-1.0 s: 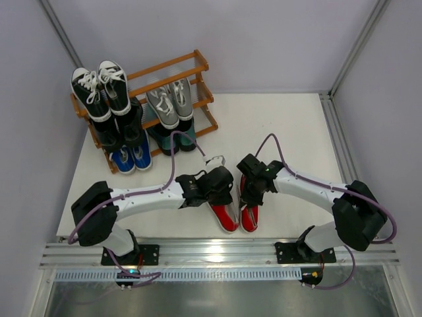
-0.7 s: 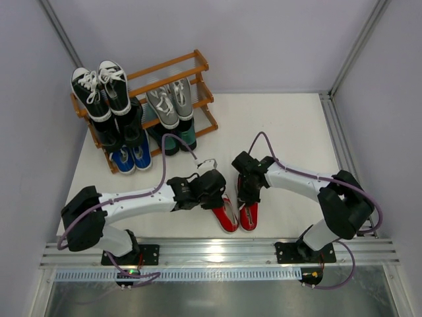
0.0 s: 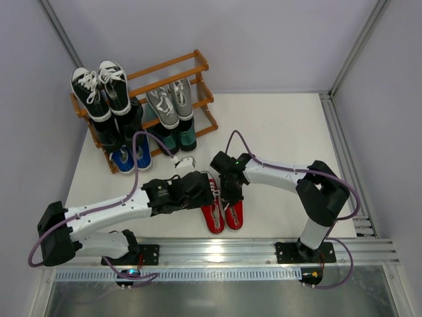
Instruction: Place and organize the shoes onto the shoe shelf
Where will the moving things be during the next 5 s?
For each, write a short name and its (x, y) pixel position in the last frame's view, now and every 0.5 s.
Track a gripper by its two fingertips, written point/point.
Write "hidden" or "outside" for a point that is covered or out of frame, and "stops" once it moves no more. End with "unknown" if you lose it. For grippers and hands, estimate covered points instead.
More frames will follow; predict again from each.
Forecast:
red sneaker: (212, 202) (206, 204) (206, 204) (207, 204) (209, 202) (215, 158) (188, 100) (148, 67) (147, 66) (149, 68) (152, 71)
red sneaker: (231, 200) (228, 198) (228, 198) (228, 198) (229, 201) (239, 160) (214, 99) (173, 62) (171, 60) (172, 62) (173, 65)
robot's left gripper: (194, 201)/(213, 197) (188, 201)/(209, 199) (213, 196)/(232, 195) (214, 201)/(226, 200) (220, 201)/(221, 201) (239, 168)/(240, 169) (205, 85)/(207, 85) (159, 62)/(160, 62) (161, 63)/(162, 63) (162, 63)/(163, 63) (161, 61)/(168, 57)
robot's right gripper: (225, 207)/(226, 207) (212, 192)/(232, 195) (264, 164)/(285, 176) (265, 176)/(286, 186) (273, 173)/(293, 183) (281, 165)/(300, 176) (287, 164)/(307, 175) (288, 166)/(307, 177) (281, 163)/(300, 173) (278, 161)/(297, 170) (278, 162)/(296, 171)

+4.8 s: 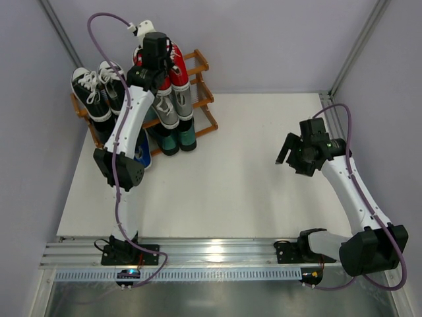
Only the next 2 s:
robot's left gripper: (161, 62)/(167, 59) (157, 53)/(170, 46) (141, 54)/(167, 41) (121, 127)/(149, 118) (83, 145)/(111, 132)
robot's right gripper: (278, 162)/(296, 171) (276, 163)/(294, 171) (269, 158)/(289, 166) (269, 136)/(290, 142) (267, 126)/(288, 131)

